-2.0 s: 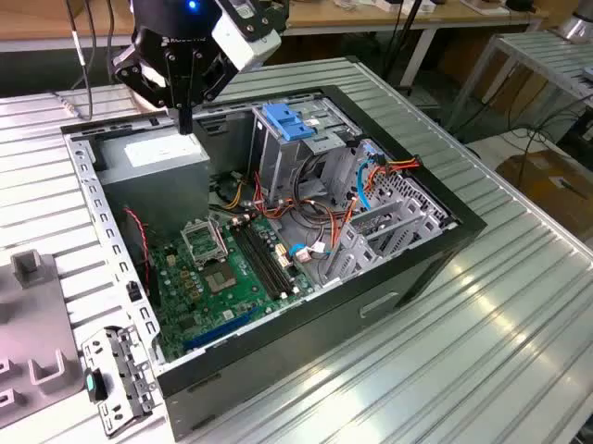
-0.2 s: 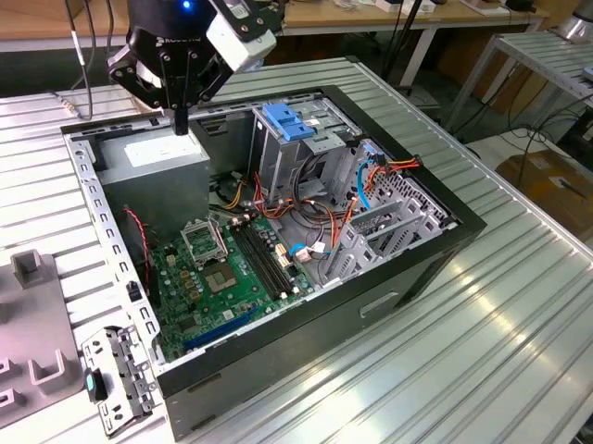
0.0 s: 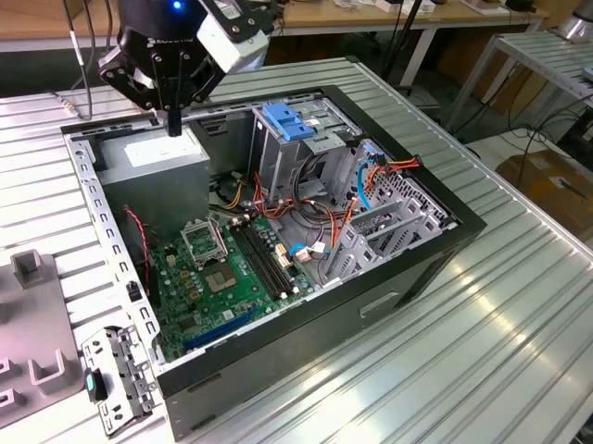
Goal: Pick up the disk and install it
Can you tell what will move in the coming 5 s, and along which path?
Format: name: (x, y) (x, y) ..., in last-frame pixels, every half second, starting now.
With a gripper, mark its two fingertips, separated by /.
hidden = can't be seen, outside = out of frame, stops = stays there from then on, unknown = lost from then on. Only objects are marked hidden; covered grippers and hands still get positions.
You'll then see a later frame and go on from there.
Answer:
gripper: (177, 135)/(176, 135) (165, 137)/(164, 137) (160, 138)/(159, 139) (156, 139)/(156, 139) (150, 141)/(149, 141) (145, 142)/(145, 142) (141, 143)/(141, 143) (137, 143)/(137, 144) (133, 144)/(132, 145) (129, 145)/(128, 145) (125, 146)/(125, 146)

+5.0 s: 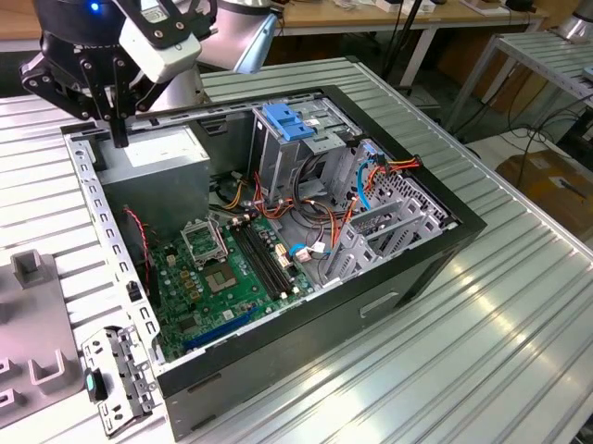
gripper: (125, 146)/(125, 146) (121, 147)/(120, 147) (116, 148)/(116, 148) (112, 149)/(111, 149) (107, 150)/(106, 150) (101, 152)/(100, 152) (96, 153)/(95, 153) (89, 154)/(88, 154) (80, 156)/(80, 156) (71, 158)/(70, 158) (61, 160)/(61, 160)

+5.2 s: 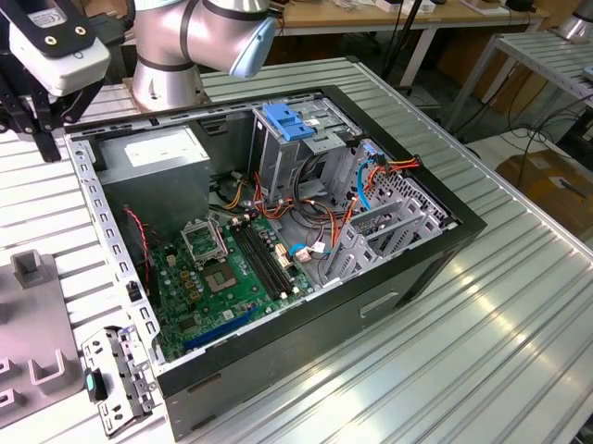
gripper: (58, 161)/(57, 161) (49, 163)/(48, 163) (32, 166)/(32, 167) (20, 168)/(19, 168) (16, 168)/(16, 168) (16, 168)/(15, 168) (14, 169)/(13, 169) (6, 170)/(5, 170) outside outside outside

